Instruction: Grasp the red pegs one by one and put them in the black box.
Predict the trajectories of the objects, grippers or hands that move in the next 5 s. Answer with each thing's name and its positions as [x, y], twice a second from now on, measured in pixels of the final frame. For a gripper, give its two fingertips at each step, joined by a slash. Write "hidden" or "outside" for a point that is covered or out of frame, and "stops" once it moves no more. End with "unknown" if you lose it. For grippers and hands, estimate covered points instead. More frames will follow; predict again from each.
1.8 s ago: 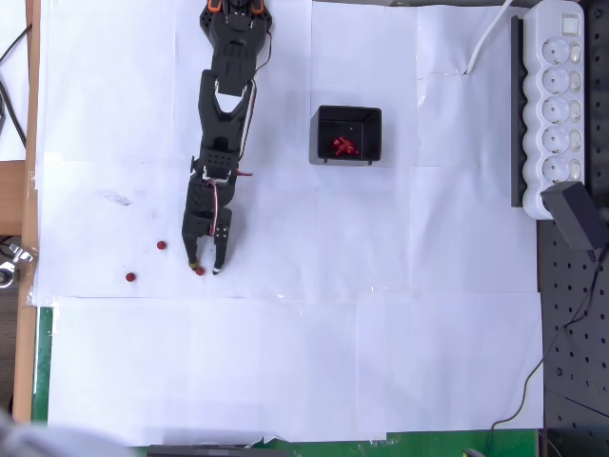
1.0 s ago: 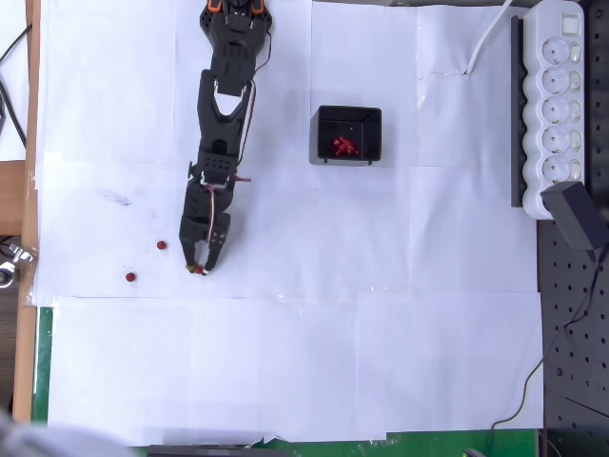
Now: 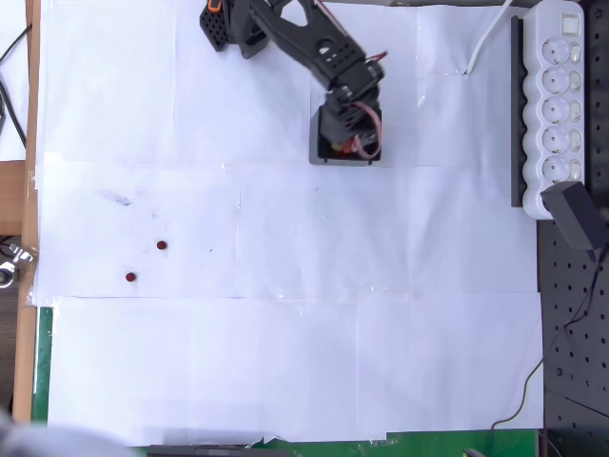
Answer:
red peg: [161, 245] [161, 245] [161, 245] [161, 245] [161, 245] [161, 245] [159, 244] [157, 244] [180, 227] [286, 167] [347, 125]
black gripper: [337, 147]/[355, 146] [331, 148]/[365, 150] [275, 176]/[316, 184] [190, 208]/[222, 220] [171, 218]/[196, 230] [161, 231]/[185, 244] [156, 236]/[175, 246] [150, 240]/[166, 248] [172, 226]/[187, 231] [278, 167]/[294, 168] [337, 123]/[357, 124]

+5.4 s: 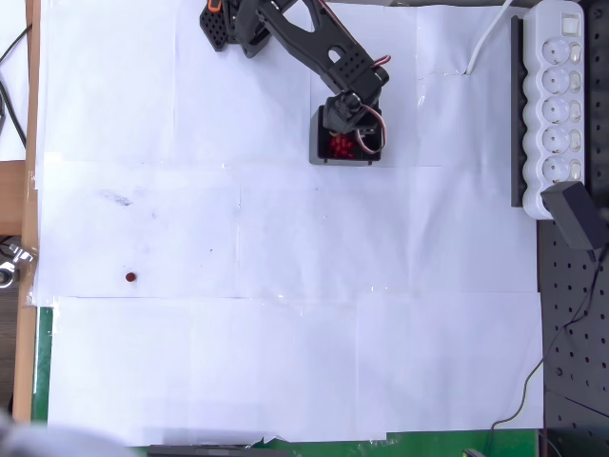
red peg: [130, 277] [130, 277] [130, 277] [130, 277] [130, 277] [130, 277] [142, 266] [234, 213] [309, 165] [340, 136] [346, 138]
black gripper: [334, 133]/[360, 134] [235, 178]/[261, 185] [154, 220]/[178, 231] [131, 251]/[154, 262] [124, 266]/[146, 278] [121, 272]/[140, 282] [134, 264]/[149, 270] [227, 210]/[242, 214] [301, 162]/[317, 164] [332, 133]/[349, 134] [340, 130]/[370, 130]

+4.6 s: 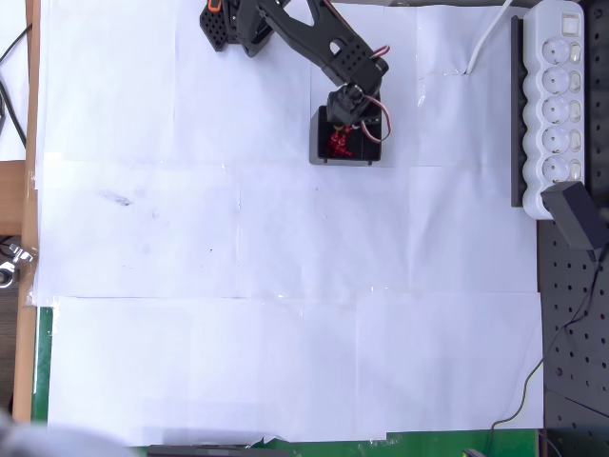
black gripper: [338, 128]/[355, 128] [340, 131]/[374, 131] [287, 126]/[310, 126] [232, 119]/[242, 120] [230, 111]/[240, 112] stops

